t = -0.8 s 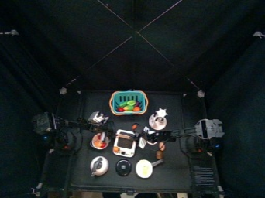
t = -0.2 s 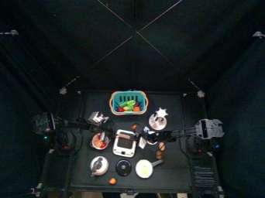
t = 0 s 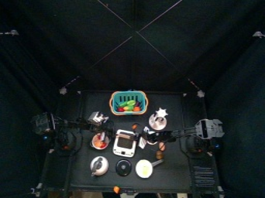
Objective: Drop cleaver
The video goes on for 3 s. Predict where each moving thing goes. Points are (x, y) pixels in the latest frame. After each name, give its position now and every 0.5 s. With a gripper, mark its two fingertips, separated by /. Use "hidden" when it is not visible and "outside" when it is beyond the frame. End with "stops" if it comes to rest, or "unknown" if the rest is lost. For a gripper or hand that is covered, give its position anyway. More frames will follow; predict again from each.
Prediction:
toy cleaver: (129, 137) (129, 137) (130, 137) (132, 137) (137, 137) (146, 142) (148, 148)
robot's left gripper: (117, 133)/(117, 136) (117, 133)/(117, 136) (117, 133)/(117, 136) (117, 129)/(116, 136) (117, 126)/(117, 133) stops
robot's right gripper: (133, 141)/(134, 139) (133, 141)/(134, 139) (133, 141)/(134, 139) (135, 141)/(135, 139) (142, 140)/(142, 139) (152, 145)/(153, 143) (153, 152)/(155, 148)

